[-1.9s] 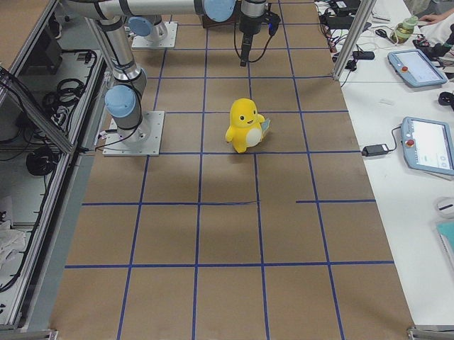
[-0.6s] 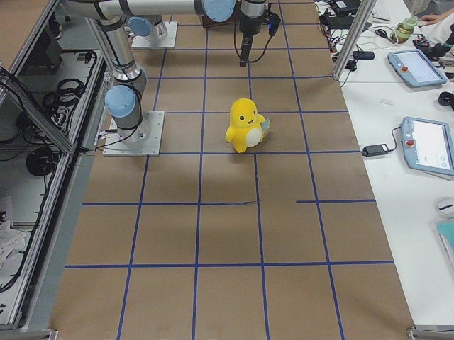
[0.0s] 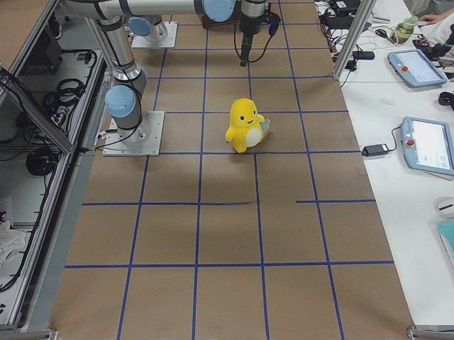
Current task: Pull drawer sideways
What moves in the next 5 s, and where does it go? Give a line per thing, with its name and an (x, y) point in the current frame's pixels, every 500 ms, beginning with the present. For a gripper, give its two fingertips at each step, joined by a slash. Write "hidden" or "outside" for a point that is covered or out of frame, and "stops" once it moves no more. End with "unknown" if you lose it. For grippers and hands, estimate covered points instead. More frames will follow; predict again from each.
robot's left gripper: outside outside/(236, 2) (225, 10)/(226, 22) (226, 3)/(227, 18) outside/(233, 8) outside/(234, 9) outside/(234, 11) outside/(234, 8) outside/(234, 5) outside/(234, 2) outside/(234, 1)

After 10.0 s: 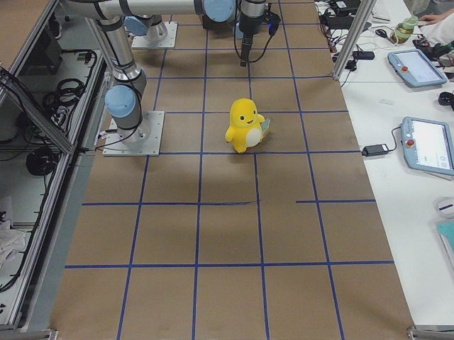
robot's left gripper: (240, 4)/(238, 8) (240, 5)/(239, 9) (241, 6)/(240, 10) (241, 7)/(240, 11) (242, 6)/(240, 13) (244, 2)/(239, 16) outside/(242, 13) outside/(242, 7) outside/(243, 0) outside outside

